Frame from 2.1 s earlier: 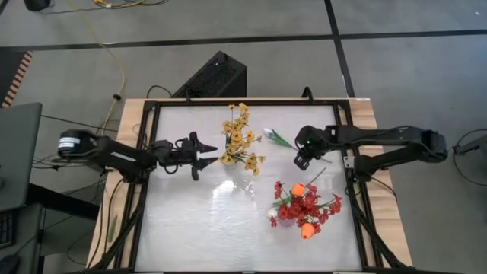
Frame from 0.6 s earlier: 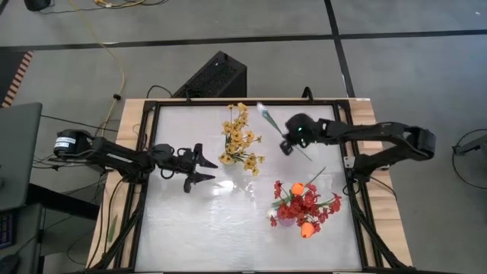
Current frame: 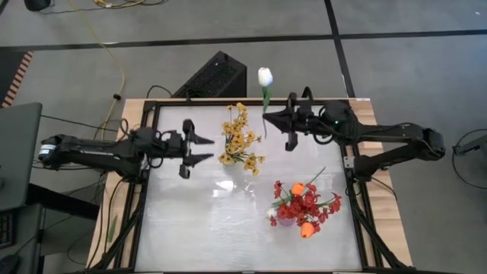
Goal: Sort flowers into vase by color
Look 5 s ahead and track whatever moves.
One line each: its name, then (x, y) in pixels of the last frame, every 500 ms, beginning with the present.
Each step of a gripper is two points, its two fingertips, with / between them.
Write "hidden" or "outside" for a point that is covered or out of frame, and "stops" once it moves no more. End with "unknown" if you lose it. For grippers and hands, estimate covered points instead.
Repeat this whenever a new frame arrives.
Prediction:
blue-tinged white tulip: (266, 89) (231, 99) (206, 104) (201, 109) (196, 114) (191, 119) (200, 120) (209, 122) (215, 124) (212, 129) (207, 130)
robot's left gripper: (214, 144)/(214, 156) (221, 124)/(222, 137) (225, 121)/(226, 134) (214, 122)/(214, 122) (199, 134)/(199, 134) (210, 143)/(210, 143) (220, 145)/(220, 145) (222, 146)/(222, 146) (223, 149)/(223, 149) (223, 152)/(224, 154) (222, 149)/(225, 159)
robot's right gripper: (264, 115)/(264, 115) (236, 124)/(236, 124) (217, 126)/(217, 126) (218, 131)/(217, 124) (249, 152)/(247, 139) (270, 139)/(270, 130) (275, 135)/(276, 128) (274, 135)/(275, 129) (279, 147)/(280, 141) (298, 173)/(298, 168) (308, 195)/(307, 190)

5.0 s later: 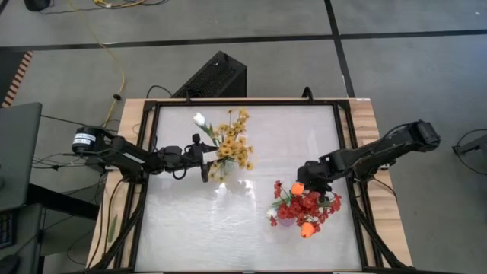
blue-tinged white tulip: (207, 130) (202, 137) (202, 137) (202, 137) (202, 137) (202, 137) (202, 137) (202, 137) (200, 140) (200, 140) (203, 137)
cream white tulip: (288, 199) (288, 199) (287, 199) (273, 177) (259, 156) (270, 117) (257, 115) (247, 121) (238, 128) (238, 134) (245, 140)
robot's left gripper: (222, 149)/(225, 159) (214, 150)/(216, 161) (209, 154)/(210, 165) (208, 156)/(209, 168) (208, 156)/(209, 168) (208, 157)/(209, 168) (217, 156)/(219, 167) (223, 156)/(224, 167) stops
robot's right gripper: (308, 195)/(307, 190) (310, 197)/(309, 190) (306, 189)/(306, 182) (304, 193)/(303, 187) (280, 168)/(280, 168) (261, 137)/(261, 137) (242, 139)/(242, 139) (237, 141)/(237, 141) (230, 148)/(230, 148) (229, 152)/(229, 152) (229, 154)/(232, 146)

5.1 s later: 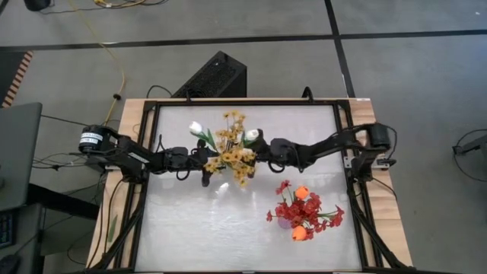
robot's left gripper: (225, 156)/(226, 167) (223, 155)/(224, 167) (203, 155)/(204, 166) (195, 155)/(195, 165) stops
robot's right gripper: (231, 154)/(234, 145) (251, 155)/(254, 143) (272, 162)/(274, 150) (275, 163)/(277, 152) (286, 152)/(286, 152) (298, 146)/(298, 146) (305, 146)/(305, 146) (304, 152)/(305, 151) stops

